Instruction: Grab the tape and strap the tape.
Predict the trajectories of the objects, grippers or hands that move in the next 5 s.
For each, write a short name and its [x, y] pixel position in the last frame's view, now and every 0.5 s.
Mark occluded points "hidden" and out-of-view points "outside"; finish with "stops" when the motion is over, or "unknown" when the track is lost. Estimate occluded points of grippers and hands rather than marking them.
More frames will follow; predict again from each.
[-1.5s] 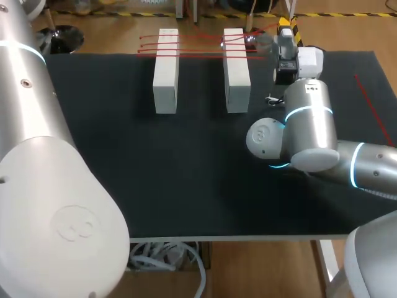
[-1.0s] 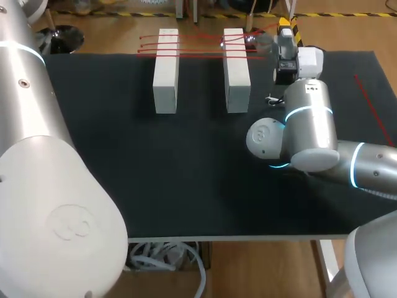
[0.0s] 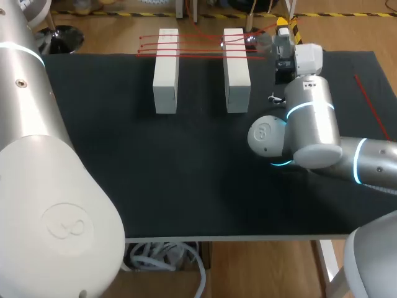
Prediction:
red zip tie: [216, 32] [217, 31] [217, 29] [217, 28] [216, 27] [216, 27] [216, 27] [215, 27] [215, 27] [214, 26] [212, 24]
robot's right gripper: [281, 24] [286, 7] [287, 3] outside outside outside outside outside outside outside outside

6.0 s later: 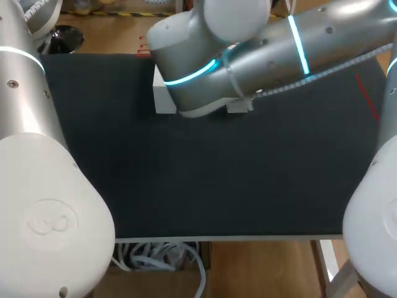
red zip tie: [205, 15] [207, 12] [206, 11] [206, 11] [207, 12] [207, 12] hidden [211, 10] stops

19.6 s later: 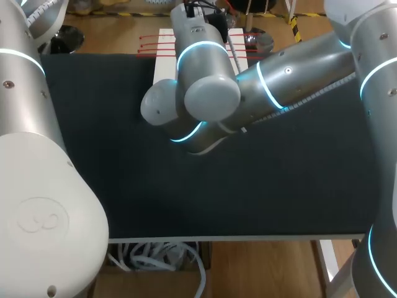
red zip tie: [210, 9] [209, 9] [208, 9] [208, 9] hidden hidden hidden hidden [200, 15] [202, 18] [202, 19]
robot's right gripper: outside outside outside outside outside outside outside [213, 4] [212, 12] [209, 28] [211, 29]

